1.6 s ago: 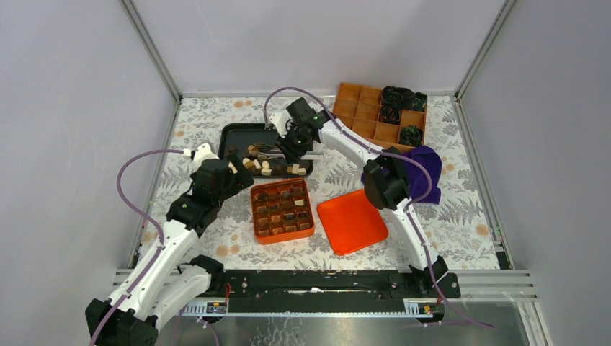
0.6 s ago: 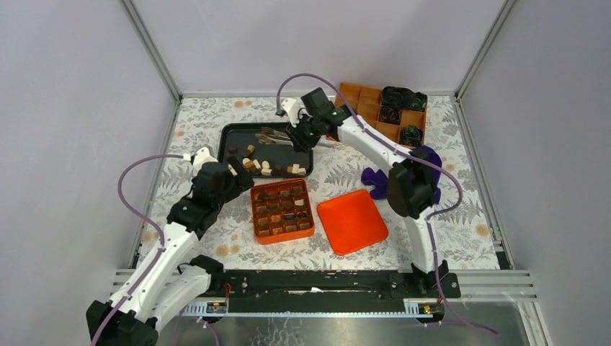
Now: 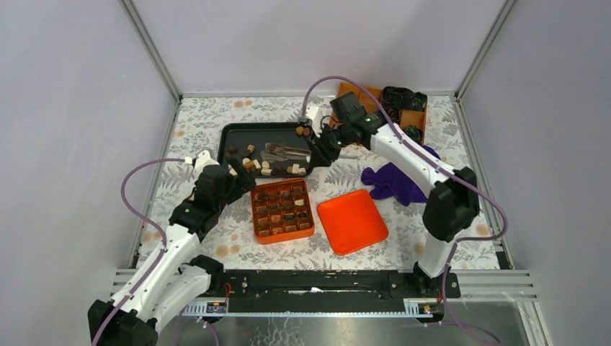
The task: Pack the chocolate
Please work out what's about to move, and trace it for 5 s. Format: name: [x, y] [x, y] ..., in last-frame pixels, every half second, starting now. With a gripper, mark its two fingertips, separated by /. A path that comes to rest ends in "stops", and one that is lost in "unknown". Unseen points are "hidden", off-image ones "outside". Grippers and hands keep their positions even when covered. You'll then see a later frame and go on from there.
metal tongs with white handle: [307, 155] [315, 181] [320, 201] [318, 201] [315, 202] [309, 191] [301, 165] [293, 150] [288, 148] stops
brown chocolate piece: [267, 151] [273, 186] [277, 213] [276, 215] stops
robot's left gripper: [231, 189]/[252, 176] [233, 188]/[254, 175] [232, 188]/[253, 175] [232, 188]/[253, 176] [232, 188]/[253, 175] [232, 189]/[252, 176] [224, 176]/[246, 165] stops
robot's right gripper: [311, 166]/[314, 158] [327, 200]/[327, 192] [323, 209]/[324, 201] [320, 212]/[320, 203] [318, 211]/[319, 200] [313, 205]/[313, 194] [305, 173]/[308, 163] [293, 158]/[297, 150] [288, 157]/[293, 149] [284, 157]/[288, 149] [282, 155]/[285, 149]

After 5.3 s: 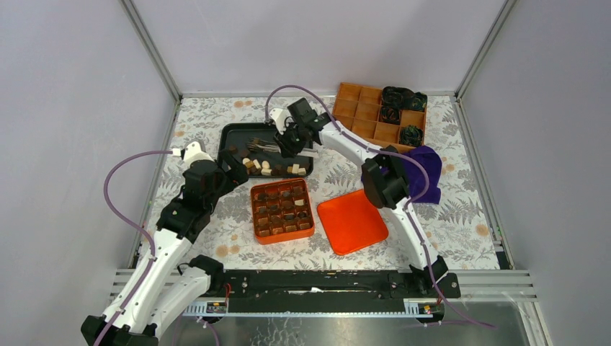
metal tongs with white handle: [284, 149] [297, 152] [311, 167] [310, 194] [304, 204] [303, 205] [303, 205] [302, 203] [301, 191] [321, 167] [328, 165]
caramel chocolate piece: [251, 146] [260, 148] [267, 165] [266, 199] [261, 215] [262, 217] stops
robot's left gripper: [221, 178]/[244, 166] [224, 181]/[246, 169] [231, 183]/[252, 171] [234, 184]/[254, 172] stops
robot's right gripper: [284, 155]/[287, 149] [294, 147]/[298, 141] [311, 175]/[313, 169] [309, 208]/[310, 201] [307, 212]/[308, 204] [306, 212]/[306, 204] [305, 213]/[306, 205] [305, 212]/[305, 204] [303, 200]/[304, 191] [325, 172]/[328, 164] [334, 173]/[336, 165]

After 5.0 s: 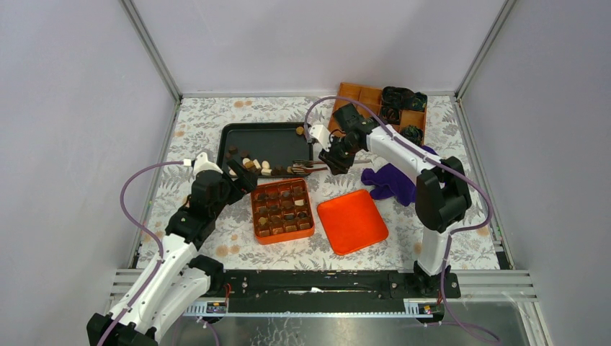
metal tongs with white handle: [328, 165] [333, 159] [333, 155] [333, 155] [333, 155] [333, 156] [334, 154] [335, 152] [334, 148] [338, 159] [350, 192]
white chocolate square: [302, 171] [302, 169] [302, 165] [302, 164] [301, 165] [301, 165] [300, 164] [299, 161] [294, 155] [291, 166] [301, 207]
robot's right gripper: [334, 173]/[337, 165] [337, 169]/[340, 161] [336, 163]/[339, 155] [336, 164]/[339, 156] [337, 168]/[340, 160] [337, 164]/[339, 157] [336, 164]/[338, 158] [336, 160]/[339, 154] [334, 156]/[337, 151] [338, 166]/[340, 160] [355, 202]/[355, 195]

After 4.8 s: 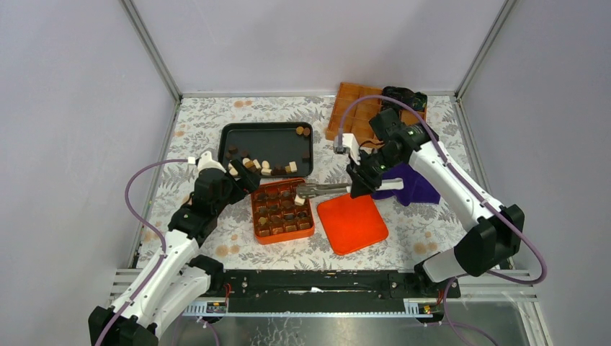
metal tongs with white handle: [349, 187] [350, 203] [348, 203] [347, 203] [344, 196] [336, 170] [338, 157] [335, 158] [329, 158] [327, 151] [325, 148]
white chocolate square: [300, 200] [304, 221] stops
white chocolate piece: [293, 166] [293, 166] [293, 166] [293, 166] [293, 166] [293, 166] [293, 166] [293, 166] [291, 161] [291, 153] [294, 150]
robot's right gripper: [352, 195]/[352, 189] [353, 211]/[353, 204] [351, 212]/[351, 205] [351, 212]/[351, 205] [347, 206]/[347, 198] [337, 173]/[339, 167] [338, 165]/[341, 159] [336, 167]/[339, 160] [331, 170]/[334, 162] [328, 159]/[332, 151] [326, 157]/[330, 152]

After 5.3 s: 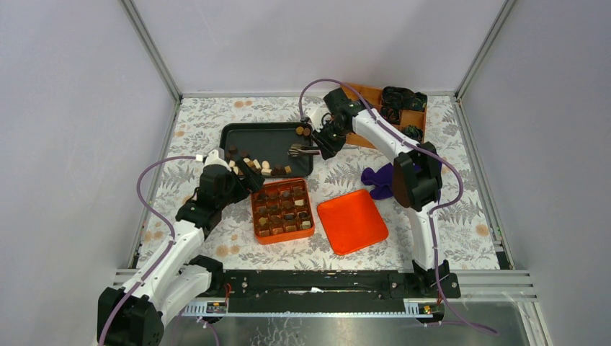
metal tongs with white handle: [325, 149] [325, 146] [334, 184] [332, 205] [331, 208] [331, 208] [328, 206] [328, 186] [327, 165] [325, 158] [325, 154]
white chocolate piece: [292, 152] [284, 145] [287, 191] [287, 219] [288, 223] stops
robot's right gripper: [325, 158]/[328, 152] [327, 156]/[330, 150] [337, 195]/[337, 189] [335, 216]/[335, 209] [335, 215]/[335, 208] [334, 216]/[334, 209] [332, 214]/[332, 206] [329, 195]/[329, 187] [328, 173]/[330, 167] [329, 168]/[332, 161] [328, 164]/[331, 157]

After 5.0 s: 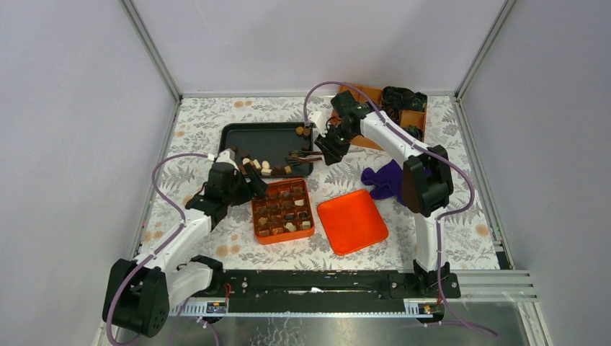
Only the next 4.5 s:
metal tongs with white handle: [325, 154] [325, 156] [327, 149] [334, 144] [334, 144] [333, 145] [329, 146] stops
robot's right gripper: [327, 164]/[330, 157] [327, 166]/[330, 158] [327, 162]/[330, 154] [336, 152]/[341, 143] [336, 150]/[341, 141] [335, 154]/[340, 146] [331, 156]/[335, 147] stops

